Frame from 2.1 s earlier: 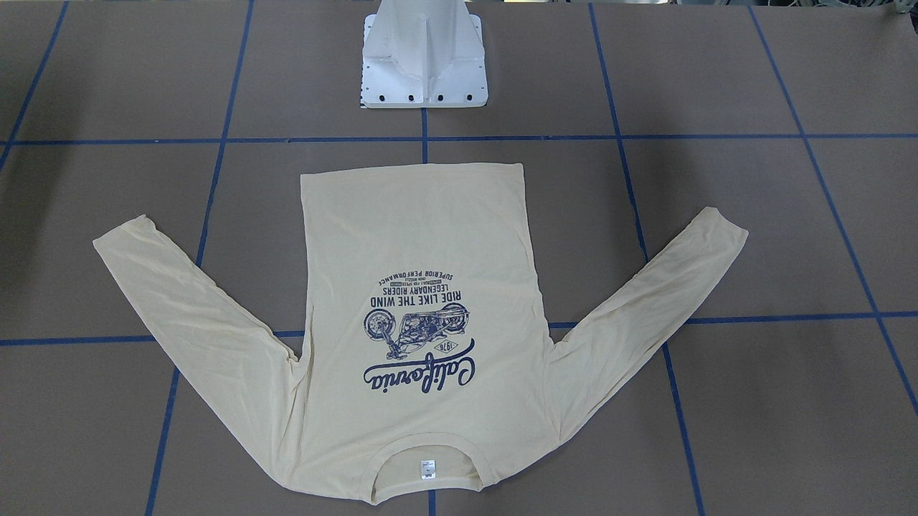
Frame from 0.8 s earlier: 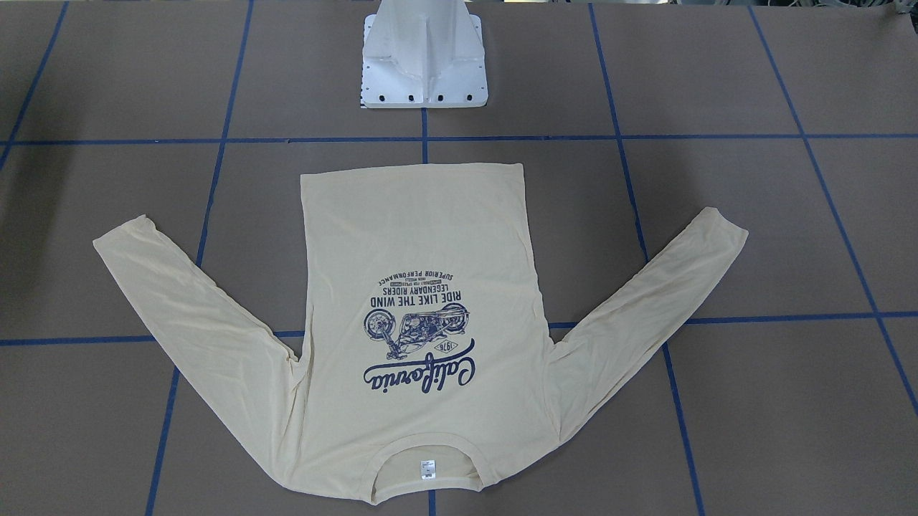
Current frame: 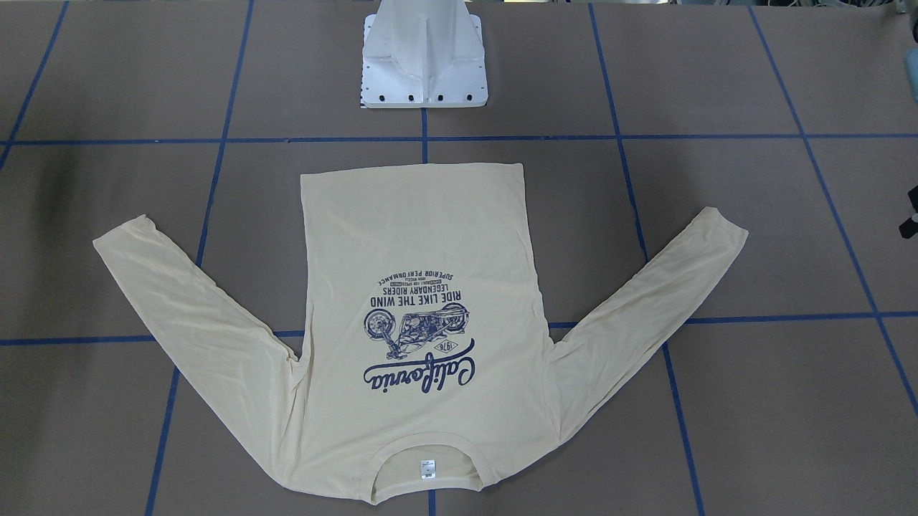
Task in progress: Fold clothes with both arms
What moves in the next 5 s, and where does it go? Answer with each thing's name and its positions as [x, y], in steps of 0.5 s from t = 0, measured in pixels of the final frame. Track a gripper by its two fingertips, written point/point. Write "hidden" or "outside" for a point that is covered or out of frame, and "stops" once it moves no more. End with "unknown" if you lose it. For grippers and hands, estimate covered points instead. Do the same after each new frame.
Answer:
robot's right gripper: outside [89, 244]/[38, 253] [123, 239]/[75, 247] [132, 241]/[85, 247] [136, 241]/[91, 247] [132, 244]/[101, 248] [133, 244]/[106, 247] [124, 246]/[122, 246] [127, 242]/[126, 242] [144, 252]/[143, 252] [196, 273]/[195, 273]

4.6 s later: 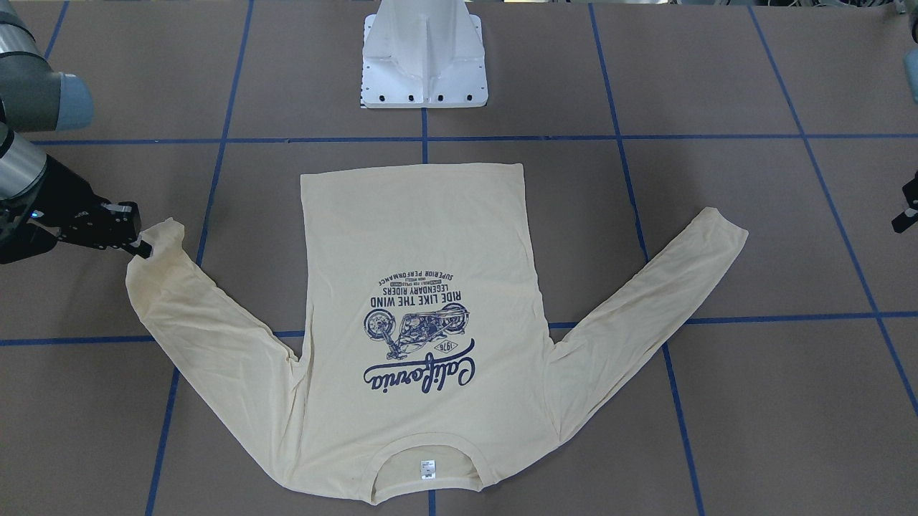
cream long-sleeve shirt: [419, 340] [426, 342] [432, 344] [436, 344] [441, 344] [446, 343] [453, 341] stops
robot's right gripper: [150, 255]/[149, 256] [209, 277]/[208, 278] [253, 301]/[252, 301] [282, 307]/[281, 307] [312, 310]/[311, 310] [327, 305]/[326, 305] [378, 294]/[377, 294] [422, 296]/[421, 297] [459, 330]/[458, 330] [499, 335]/[498, 336] [536, 361]/[535, 361]

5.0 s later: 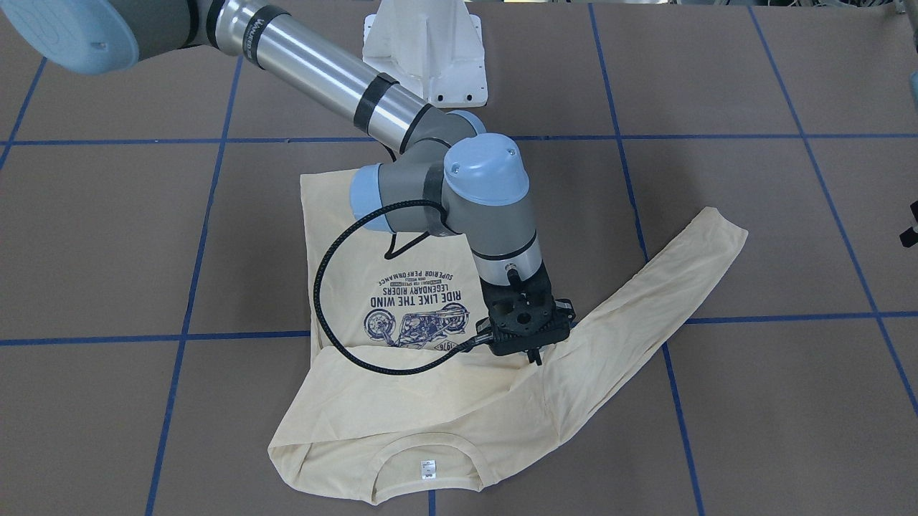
robot's left gripper: outside/[904, 244] outside/[904, 245] outside/[905, 248] outside/[905, 265] [880, 288]/[834, 281] [785, 255]/[742, 257] [766, 234]/[724, 242] [762, 226]/[721, 235] [751, 226]/[712, 233] [746, 227]/[711, 234] [741, 228]/[710, 233]
robot's right gripper: [537, 362]/[536, 362] [564, 359]/[542, 365] [592, 345]/[531, 360] [581, 345]/[520, 357] [529, 340]/[466, 349] [448, 325]/[385, 330] [373, 302]/[311, 307] [352, 298]/[290, 303] stops

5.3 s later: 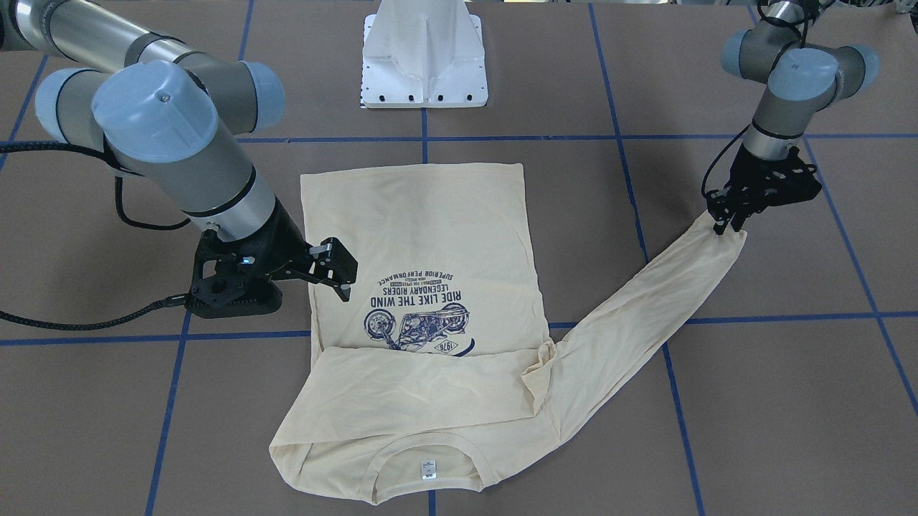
robot's left gripper: [735, 230]/[713, 234] [721, 231]/[720, 231] [714, 224]/[713, 224] [717, 225]/[716, 225] [727, 229]/[716, 231] [742, 222]/[702, 231] [741, 221]/[700, 231] [742, 221]/[702, 231] [741, 223]/[704, 232] [736, 226]/[707, 232] [721, 230]/[717, 231]

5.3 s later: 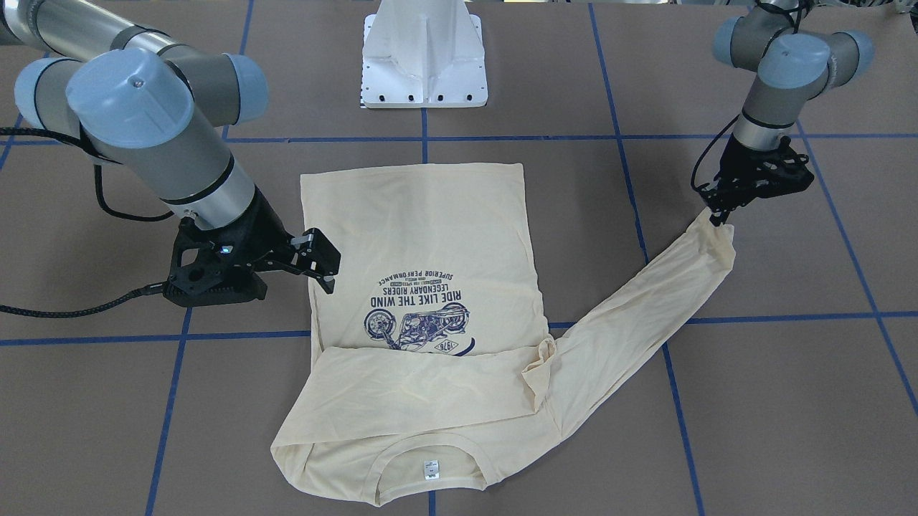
cream long-sleeve shirt: [456, 340] [457, 340] [456, 340] [452, 341] [440, 341] [425, 340] stops
robot's left gripper: [716, 227]/[715, 227] [714, 220]/[713, 220] [714, 245]/[712, 246] [683, 248]/[682, 249] [626, 224]/[625, 224] [531, 202]/[529, 203] [450, 196]/[448, 197] [415, 258]/[413, 258] [398, 317]/[397, 318] [363, 308]/[362, 309] [347, 300]/[345, 301]
robot's right gripper: [330, 289]/[268, 295] [292, 279]/[231, 283] [239, 264]/[180, 267] [216, 254]/[157, 258] [208, 253]/[149, 257] [191, 253]/[132, 256] [174, 254]/[115, 257] [166, 256]/[106, 259] stops

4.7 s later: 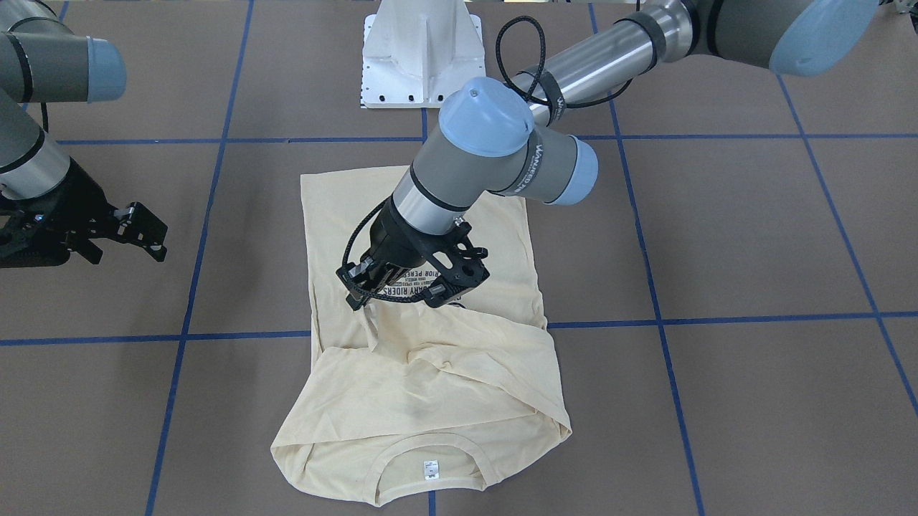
robot's left gripper: [354, 305]/[352, 306] [340, 300]/[338, 301] [333, 301]/[331, 302] [330, 295]/[328, 296] [343, 277]/[303, 288] [391, 245]/[349, 254] [477, 205]/[440, 206] [518, 188]/[487, 183] [517, 179]/[486, 172] stops
robot's right gripper: [163, 258]/[103, 260] [163, 258]/[103, 261] [163, 259]/[104, 261] [165, 262]/[106, 264] [172, 263]/[112, 266] [198, 250]/[141, 253] [270, 206]/[220, 209] [308, 179]/[265, 183] [332, 171]/[290, 175] stops

